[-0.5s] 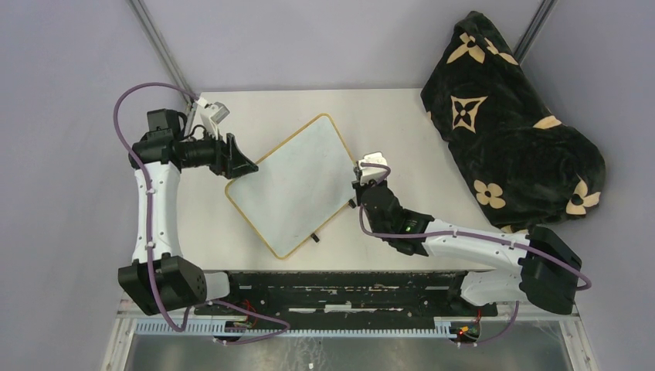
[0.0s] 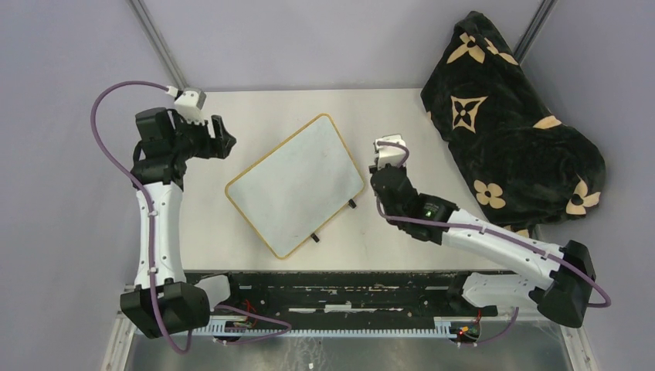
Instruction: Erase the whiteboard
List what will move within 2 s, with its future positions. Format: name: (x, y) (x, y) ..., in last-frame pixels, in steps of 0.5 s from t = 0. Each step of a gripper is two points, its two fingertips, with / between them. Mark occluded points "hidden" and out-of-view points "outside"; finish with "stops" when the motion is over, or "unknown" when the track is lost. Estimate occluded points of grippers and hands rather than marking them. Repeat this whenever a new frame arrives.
blue eraser: hidden hidden (423, 183) (416, 198) (408, 204)
robot's left gripper: (212, 135)/(234, 138) (204, 168)/(227, 167) (218, 176)/(239, 177) stops
robot's right gripper: (384, 167)/(384, 167) (425, 157)/(425, 157) (421, 177)/(421, 177) (415, 199)/(418, 199) (406, 197)/(427, 199)

